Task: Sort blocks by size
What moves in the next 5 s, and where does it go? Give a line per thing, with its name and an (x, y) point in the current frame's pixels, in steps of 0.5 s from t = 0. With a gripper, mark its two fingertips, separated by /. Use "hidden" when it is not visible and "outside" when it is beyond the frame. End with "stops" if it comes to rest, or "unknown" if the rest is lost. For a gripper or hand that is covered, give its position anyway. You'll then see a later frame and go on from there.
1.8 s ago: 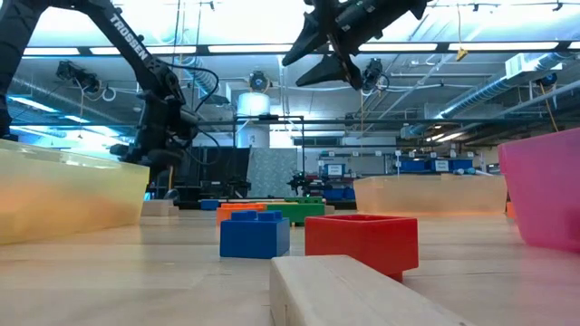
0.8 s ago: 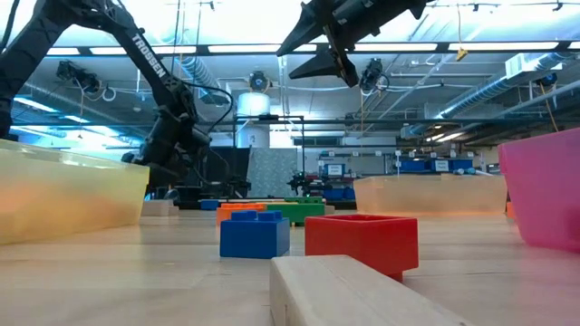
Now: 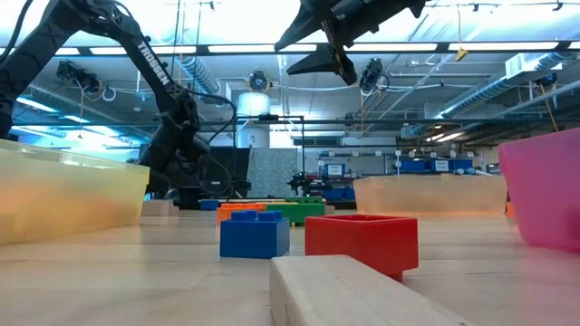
small blue brick: hidden hidden (134, 136) (215, 94) (272, 63) (320, 38) (320, 39) (319, 40) (321, 43) (342, 53) (359, 60)
robot's left gripper: (122, 206)/(123, 210) (122, 174)/(127, 178) (130, 137)/(140, 137) (216, 103)/(228, 89) (296, 69)/(307, 43) (321, 50)/(331, 21) (322, 49)/(332, 19) (321, 50)/(331, 20) (318, 69)/(333, 28) (310, 72)/(320, 31) (184, 125)/(198, 117)
robot's right gripper: (276, 49)/(288, 72) (293, 69)/(307, 90) (351, 42)/(364, 57) (419, 34)/(425, 61) (386, 18)/(384, 44) (365, 10)/(357, 31) (306, 23)/(304, 39) (302, 37)/(301, 42) (304, 43)/(304, 49) (319, 62)/(323, 68) (340, 57)/(346, 67)

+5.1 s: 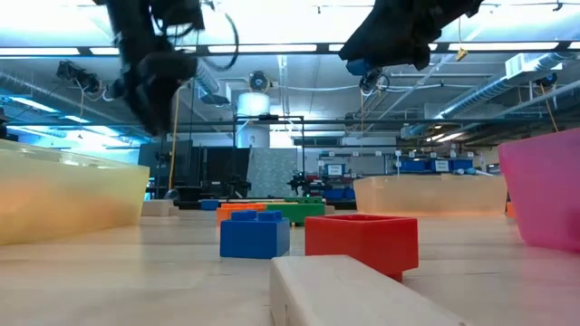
small blue brick: (361, 60) (360, 59) (359, 58) (359, 58) (384, 76) (409, 90) hidden hidden hidden hidden hidden
robot's left gripper: (155, 136)/(167, 133) (85, 190)/(92, 194) (72, 191)/(77, 193) (134, 165)/(137, 164) (143, 170)/(144, 169) (183, 136)/(184, 129) (196, 108)/(198, 101) (201, 104)/(204, 98) (204, 102)/(207, 95) (217, 90)/(222, 81) (219, 89)/(224, 79)
robot's right gripper: (340, 58)/(347, 68) (339, 56)/(346, 68) (337, 54)/(345, 67) (337, 54)/(346, 67) (363, 71)/(371, 87) (373, 83)/(382, 99) (514, 68)/(530, 93) outside outside outside (562, 94)/outside

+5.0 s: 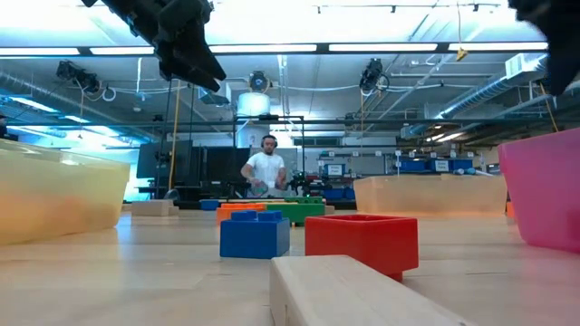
small orange brick: (522, 210) (522, 210) (522, 210) hidden hidden (539, 79) hidden hidden hidden hidden hidden
robot's left gripper: (219, 89)/(224, 79) (219, 89)/(224, 78) (219, 89)/(224, 78) (219, 89)/(224, 78) (224, 82)/(231, 71) (224, 82)/(231, 70) (224, 82)/(231, 71) (224, 82)/(231, 71) (224, 83)/(231, 69) (191, 115)/(197, 105) (176, 163)/(161, 164)
robot's right gripper: (562, 94)/outside (518, 110)/(555, 111) (512, 157)/(557, 153) (511, 210)/(555, 211) (520, 223)/(542, 224) (522, 94)/(538, 102) outside outside outside (578, 53)/outside (542, 53)/outside

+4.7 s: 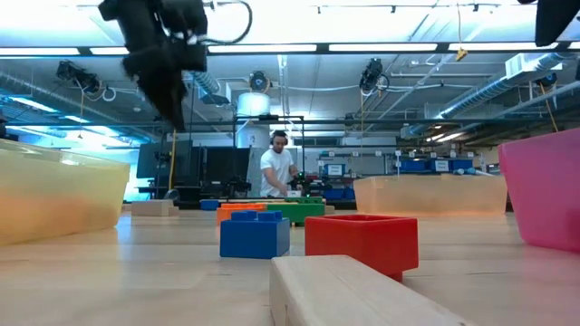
wooden block: (151, 208) (151, 208) (151, 208) (150, 208) (164, 194) (236, 143) (299, 93) (337, 50) (354, 33) (355, 36) (357, 48)
robot's left gripper: (182, 131)/(178, 128) (172, 181)/(154, 183) (163, 205)/(145, 207) (156, 208)/(148, 209) (162, 195)/(159, 195) (235, 149)/(234, 147) (303, 90)/(303, 85) (343, 42)/(343, 35) (355, 25)/(356, 17) (355, 34)/(357, 19) (348, 47)/(351, 27)
robot's right gripper: (548, 47)/outside (542, 57)/outside (537, 57)/(578, 85) (535, 57)/(576, 85) (528, 59)/(567, 85) (472, 44)/(504, 71) (401, 42)/(424, 74) (352, 34)/(363, 73) (344, 33)/(352, 61) (344, 46)/(346, 54) (345, 52)/(348, 60)

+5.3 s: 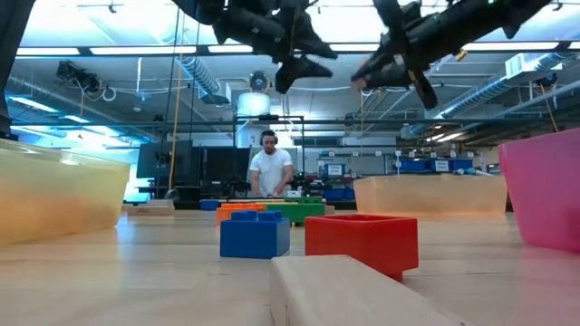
wooden block: (364, 73) (417, 129) hidden hidden hidden hidden hidden hidden hidden hidden hidden
robot's left gripper: (331, 73)/(336, 56) (302, 78)/(309, 68) (281, 86)/(290, 73) (282, 79)/(292, 64) (277, 78)/(286, 66) (264, 77)/(272, 68) (252, 83)/(257, 72) (249, 126)/(267, 108) (246, 176)/(270, 163) (232, 198)/(249, 192) (230, 229)/(239, 233)
robot's right gripper: (351, 79)/(355, 85) (409, 141)/(415, 144) (444, 190)/(450, 191) (443, 204)/(451, 204) (436, 177)/(453, 178) (443, 113)/(459, 119) (449, 90)/(468, 100) (472, 94)/(491, 104) (497, 100)/(512, 107) (495, 100)/(510, 107) (489, 98)/(504, 106)

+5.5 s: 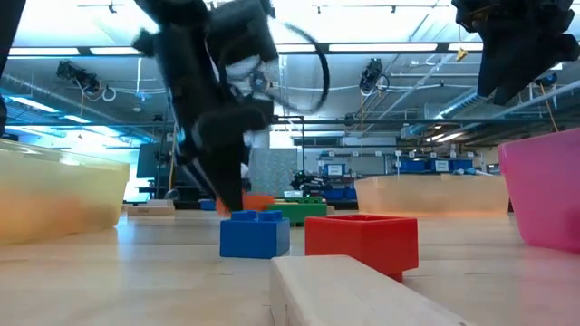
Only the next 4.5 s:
long orange brick: (245, 205) (119, 145) (43, 110) hidden hidden hidden hidden hidden hidden hidden
robot's left gripper: (229, 212)/(236, 213) (144, 116)/(154, 104) outside outside outside (90, 52)/(72, 37) (180, 86)/(176, 76) (169, 96)/(170, 83) (174, 93)/(178, 78) (175, 91)/(181, 77)
robot's right gripper: (484, 97)/(499, 105) (480, 96)/(494, 104) (474, 94)/(487, 102) (464, 88)/(480, 99) (457, 83)/(473, 96) (413, 68)/(431, 84) (289, 34)/(307, 57) (279, 114)/(300, 122) (300, 184)/(320, 186) (297, 195)/(315, 201)

